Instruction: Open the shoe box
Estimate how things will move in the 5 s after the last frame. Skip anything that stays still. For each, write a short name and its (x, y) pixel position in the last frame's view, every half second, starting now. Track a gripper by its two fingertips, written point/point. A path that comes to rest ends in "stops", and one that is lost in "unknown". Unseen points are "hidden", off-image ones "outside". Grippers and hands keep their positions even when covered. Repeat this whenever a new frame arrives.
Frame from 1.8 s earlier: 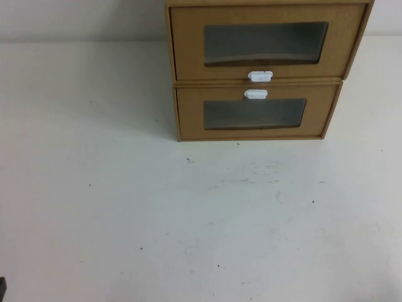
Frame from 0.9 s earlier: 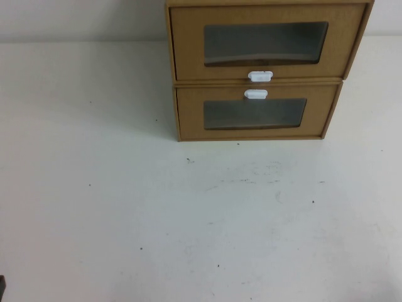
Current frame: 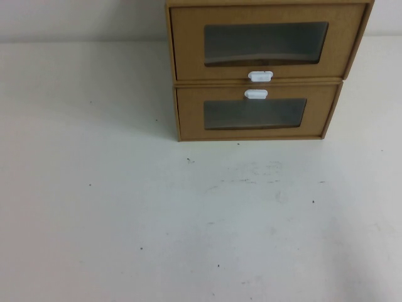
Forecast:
right gripper: outside outside outside outside outside (333, 198)/(334, 210) (311, 202)/(313, 215) (296, 195)/(297, 207) (297, 153)/(294, 162) (287, 131)/(283, 140) (272, 120)/(269, 130)

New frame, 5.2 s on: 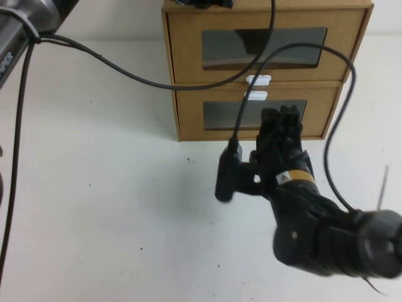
brown cardboard shoe box drawer with window: (265, 47) (266, 45) (266, 45) (266, 45) (266, 45) (266, 45) (266, 44) (266, 44) (267, 48) (270, 51) (273, 54)
right gripper: (269, 110)/(266, 121) (273, 67)/(270, 82) (259, 75)/(258, 85) (269, 75)/(267, 86) (261, 78)/(260, 87) (260, 75)/(259, 83) (259, 71)/(258, 80) (259, 72)/(258, 81) (259, 77)/(258, 86) (262, 81)/(260, 89) (264, 84)/(262, 92)

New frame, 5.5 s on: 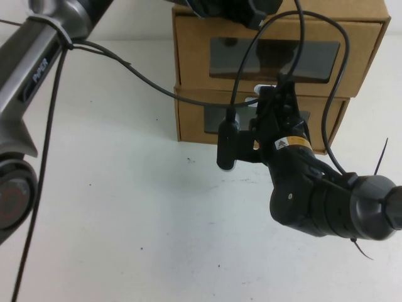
brown cardboard shoe box drawer with window: (276, 57) (276, 57) (273, 65) (271, 76) (268, 89) (266, 97) (266, 102) (271, 107) (271, 109) (266, 109) (259, 107)
right gripper: (266, 87)/(264, 96) (265, 88)/(263, 96) (262, 101)/(260, 109) (258, 127)/(256, 135) (252, 153)/(250, 161) (249, 166)/(247, 175) (245, 174)/(242, 183) (239, 181)/(233, 192) (232, 167)/(217, 190) (239, 127)/(222, 158) (262, 118)/(257, 125)

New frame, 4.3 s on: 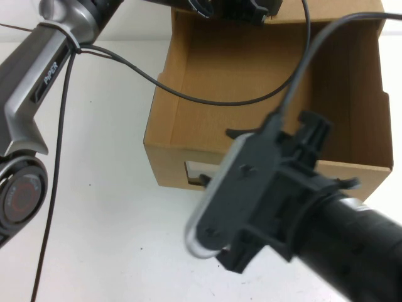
brown cardboard shoe box drawer with window: (269, 109) (261, 108) (256, 106) stops
right gripper: (227, 133)/(202, 179) (256, 120)/(252, 127) (271, 115)/(266, 121) outside outside outside outside outside outside outside outside

